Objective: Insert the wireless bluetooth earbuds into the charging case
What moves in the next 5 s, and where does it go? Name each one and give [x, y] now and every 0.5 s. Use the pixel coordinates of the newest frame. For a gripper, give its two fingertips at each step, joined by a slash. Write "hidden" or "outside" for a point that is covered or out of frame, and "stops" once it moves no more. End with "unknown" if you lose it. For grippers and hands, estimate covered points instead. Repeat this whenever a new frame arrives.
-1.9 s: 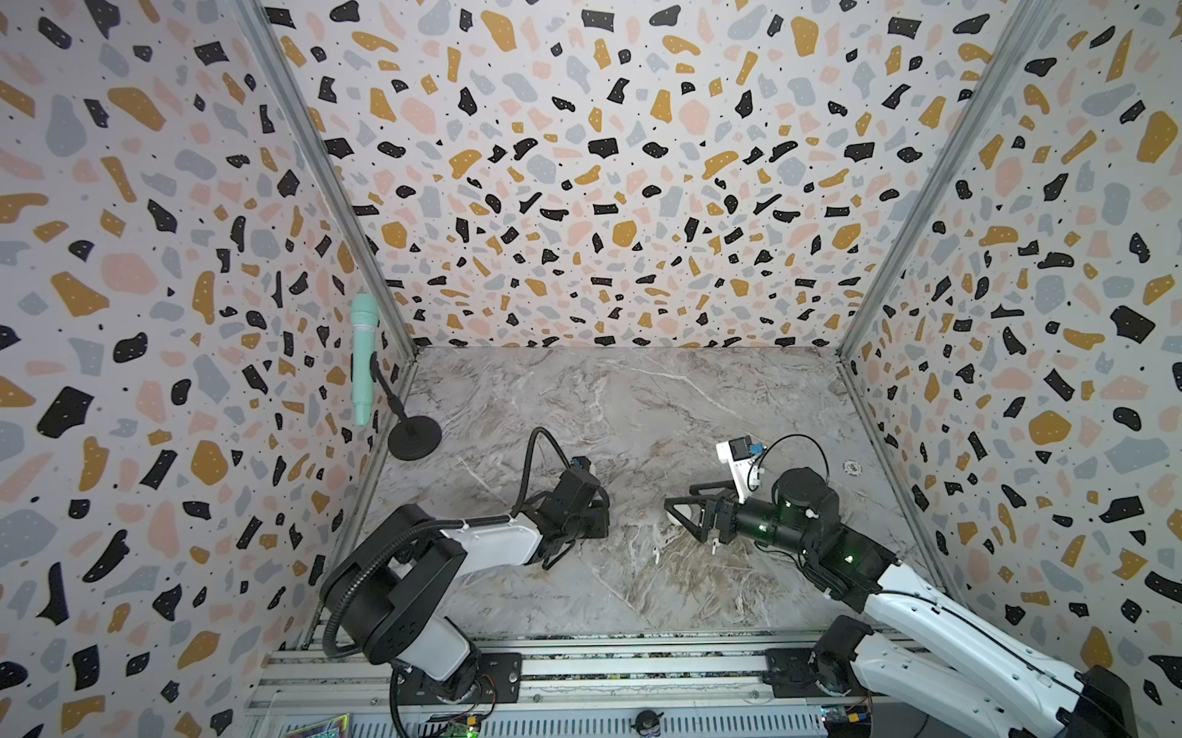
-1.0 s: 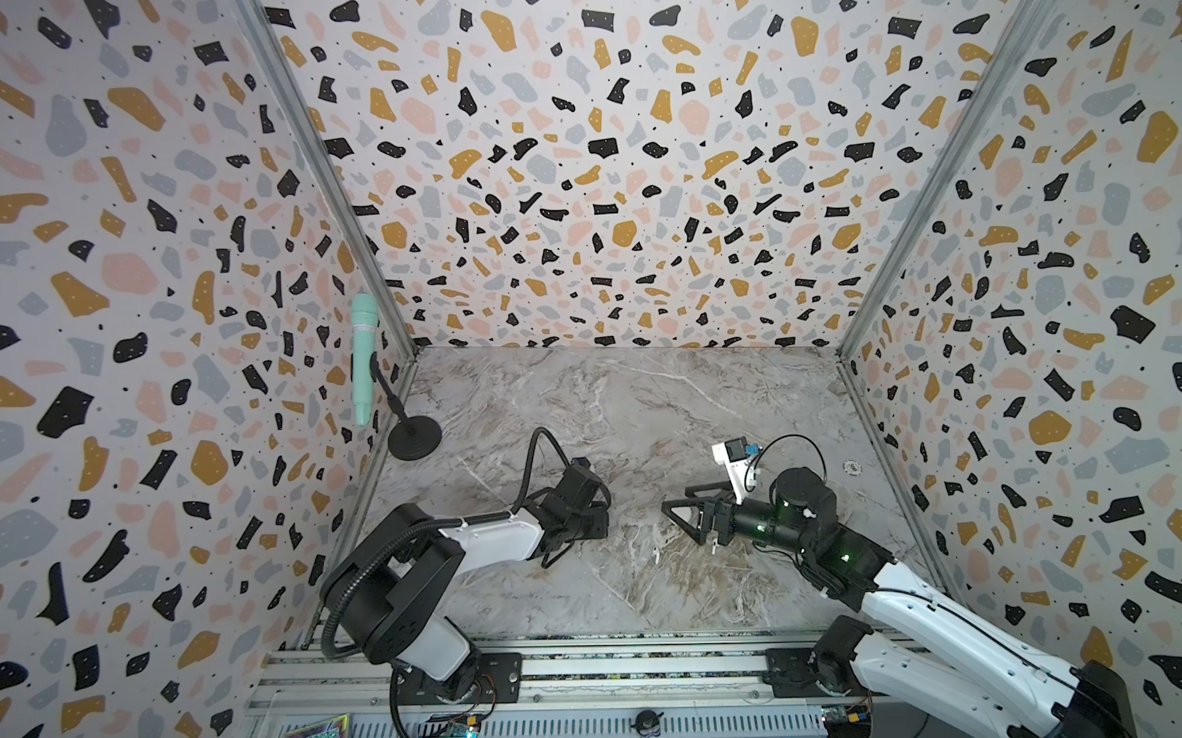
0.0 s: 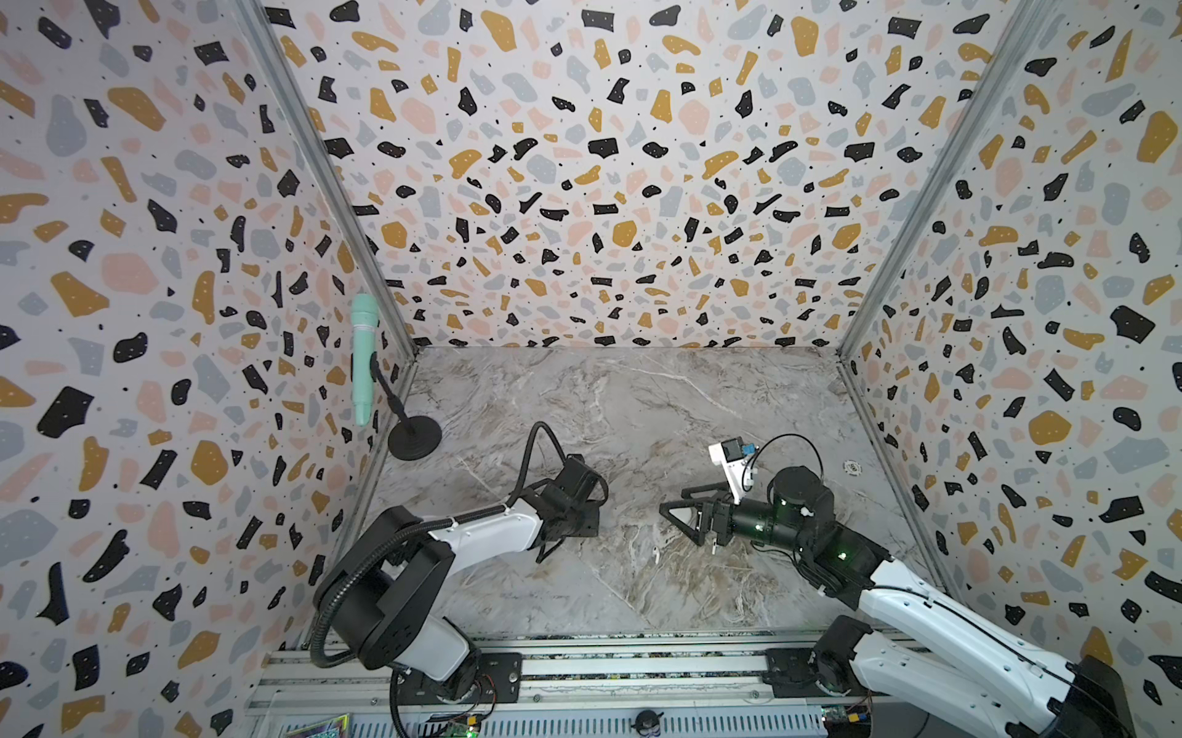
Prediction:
robot's left gripper: [571, 516]/[594, 518] [566, 473]/[603, 476] [585, 487]/[633, 482] [655, 493]/[703, 481] [662, 511]/[705, 498] [665, 516]/[696, 506] [668, 514]/[691, 510] [649, 506]/[672, 511] [636, 488]/[657, 502] [624, 493]/[643, 512] [632, 505]/[648, 528]
robot's right gripper: [661, 508]/[682, 494] [666, 509]/[689, 498] [700, 492]/[737, 495] [729, 461]/[770, 468] [749, 453]/[792, 460] [746, 456]/[788, 461] [745, 456]/[786, 461] [744, 457]/[784, 462] [732, 460]/[769, 464] [694, 496]/[715, 498] [665, 505]/[681, 504]

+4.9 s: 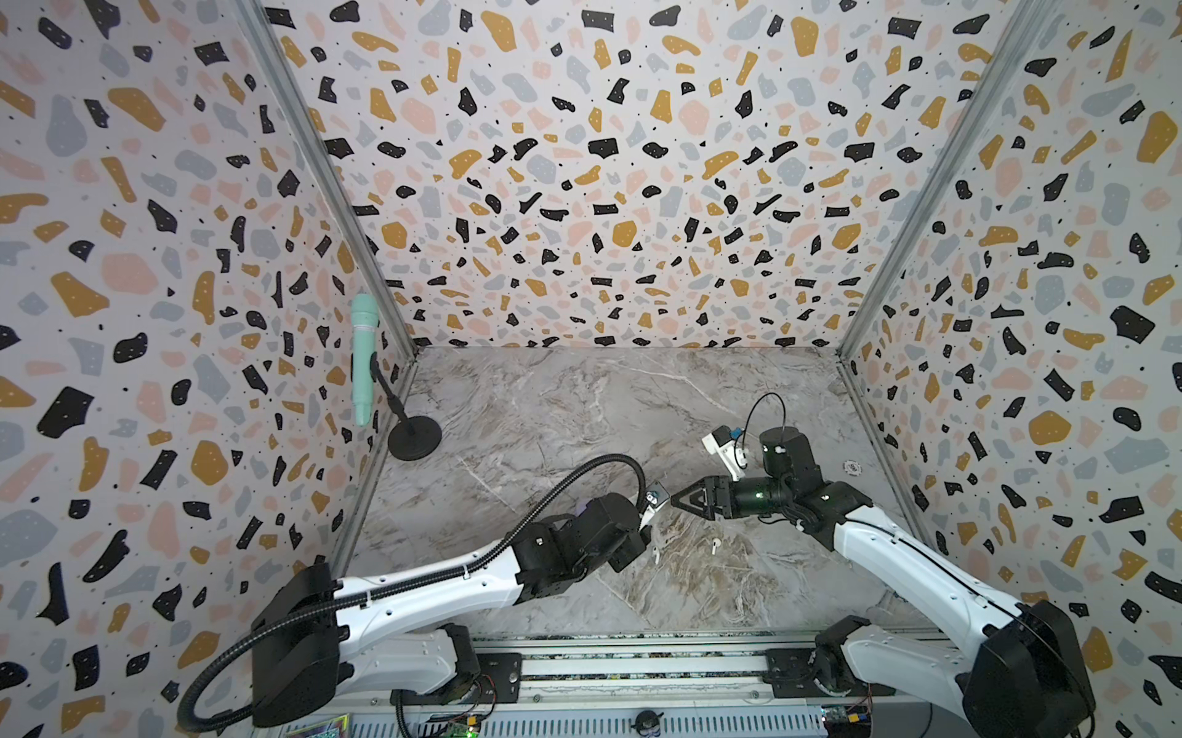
white round charging case: hidden hidden [669, 515] [669, 515] [659, 518] [658, 518] [650, 540] [644, 552] stops
robot's left gripper: [629, 504]/[646, 526] [639, 512]/[654, 536] [641, 515]/[656, 540] [640, 518]/[655, 543] [632, 499]/[665, 548] [577, 483]/[623, 517] [617, 523]/[642, 567] [636, 543]/[649, 581] [643, 558]/[652, 587] [646, 567]/[650, 582] [646, 569]/[649, 581]
robot's right gripper: [671, 502]/[689, 501] [652, 521]/[661, 517] [643, 535]/[649, 530] [645, 538]/[647, 535] [657, 519]/[659, 515] [663, 522]/[664, 517] [661, 542]/[659, 534] [651, 557]/[649, 549] [648, 562]/[647, 552] stops

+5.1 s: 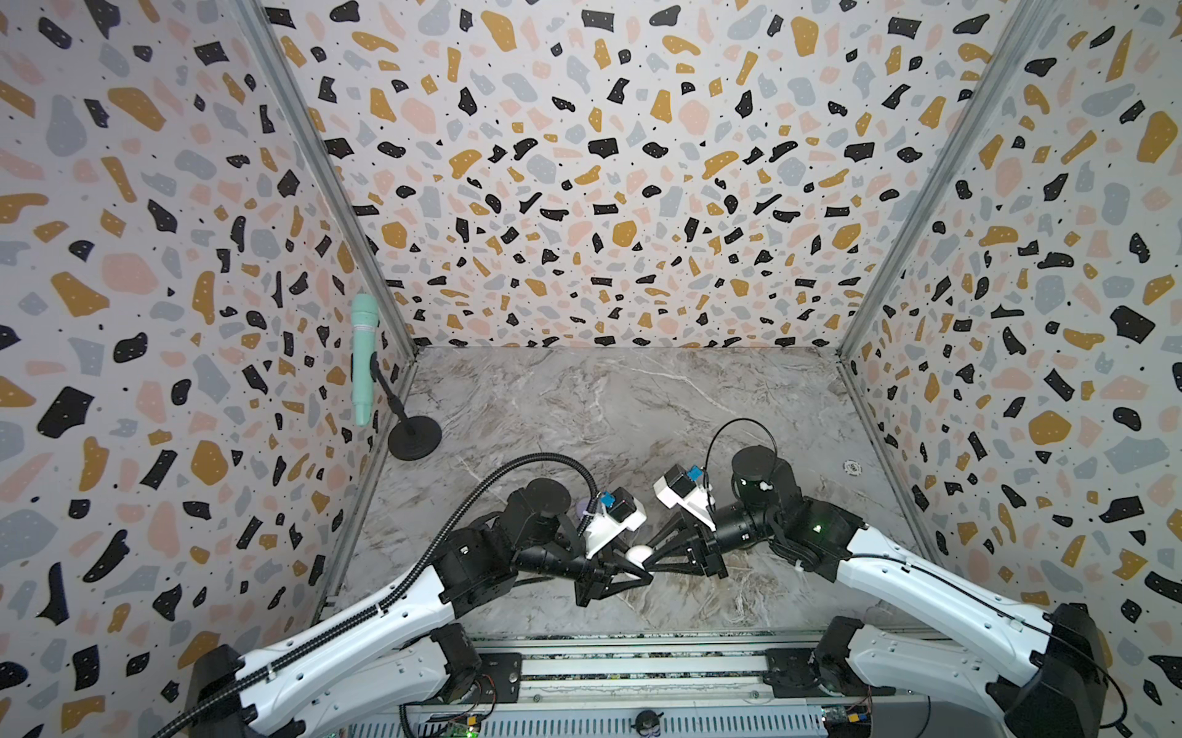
white round charging case: [639, 555] [638, 553] [637, 552] [636, 551] [630, 551] [622, 558] stops
robot's left gripper: [646, 569]/[650, 581] [645, 566]/[649, 579] [645, 562]/[648, 576] [645, 562]/[648, 574] [633, 554]/[637, 567] [629, 553]/[632, 567] [627, 564]/[630, 578] stops
robot's right gripper: [644, 564]/[642, 555] [644, 561]/[642, 552] [643, 557]/[642, 548] [645, 562]/[641, 544] [650, 560]/[652, 516] [629, 575]/[640, 521] [628, 548]/[648, 499] [629, 559]/[642, 504] [622, 583]/[631, 526] [624, 567]/[638, 513] [635, 532]/[658, 481]

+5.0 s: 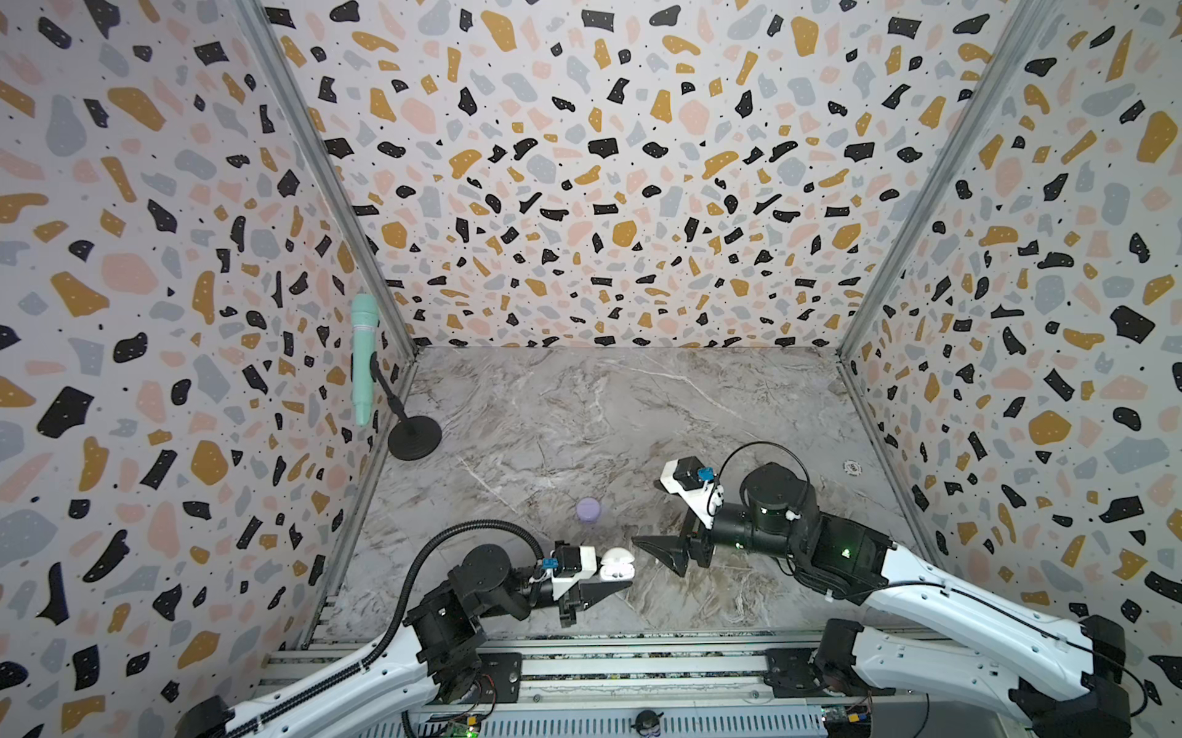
white round charging case: [617, 565] [606, 556] [610, 562] [611, 566] [611, 568] [612, 569] [613, 570] [613, 570] [613, 570] [610, 554] [604, 528]
white earbud: hidden [715, 544] [715, 544] [715, 544] [715, 544] [715, 544] [715, 544] [715, 544] [708, 548] [696, 530] [672, 510]
robot's left gripper: [627, 566]/[629, 581] [615, 552]/[620, 565] [619, 558]/[623, 572] [620, 561]/[624, 575] [620, 564]/[624, 578] [620, 564]/[624, 578] [620, 565]/[624, 579] [620, 566]/[624, 580] [621, 566]/[624, 580] [619, 548]/[624, 561] [612, 522]/[620, 533]
robot's right gripper: [633, 537]/[655, 485] [673, 497]/[711, 494] [706, 523]/[734, 532] [707, 536]/[730, 544] [710, 538]/[726, 544] [709, 537]/[723, 541] [710, 542]/[722, 544] [712, 543]/[720, 545] [707, 542]/[714, 544] [696, 516]/[703, 518] [670, 498]/[677, 498]

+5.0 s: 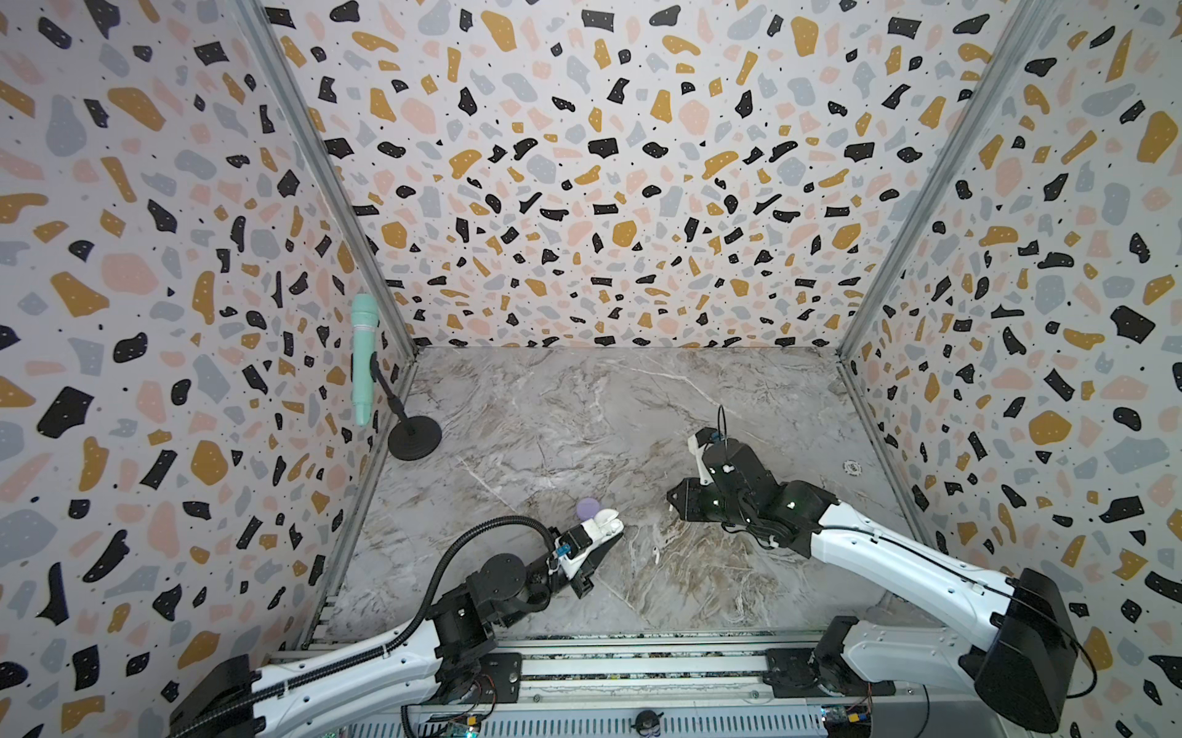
white earbud: [670, 509] [647, 506] [632, 509] hidden hidden hidden hidden hidden hidden hidden hidden
robot's right gripper: [668, 496]/[675, 496] [643, 491]/[650, 490] [621, 494]/[627, 492] [609, 500]/[616, 498] [606, 502]/[613, 500] [605, 503]/[612, 500] [602, 504]/[608, 501] [604, 504]/[611, 500] [602, 508]/[609, 505] stops

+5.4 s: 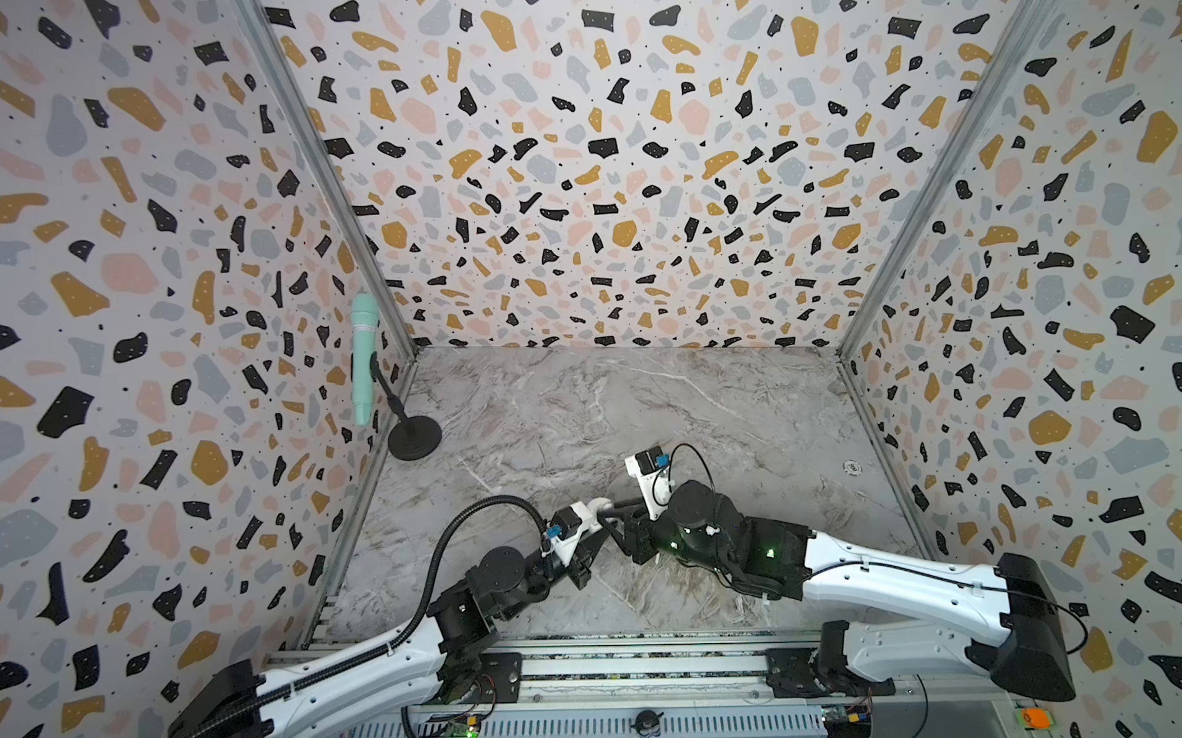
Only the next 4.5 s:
white round charging case: [598, 511] [598, 511] [598, 513] [598, 513] [598, 513] [600, 517] [604, 531] [608, 543] stops
robot's left gripper: [605, 512]/[613, 521] [605, 512]/[613, 521] [606, 513]/[614, 522] [607, 514]/[615, 523] [607, 513]/[615, 523] [609, 516]/[616, 526] [615, 528]/[621, 540] [616, 537]/[621, 550] stops
robot's right gripper: [598, 517]/[613, 508] [597, 516]/[612, 506] [603, 512]/[618, 504] [599, 512]/[613, 504] [604, 513]/[616, 506] [614, 509]/[636, 498] [657, 477]/[695, 478] [651, 542]/[683, 542] [650, 555]/[669, 557] [645, 557]/[660, 557]

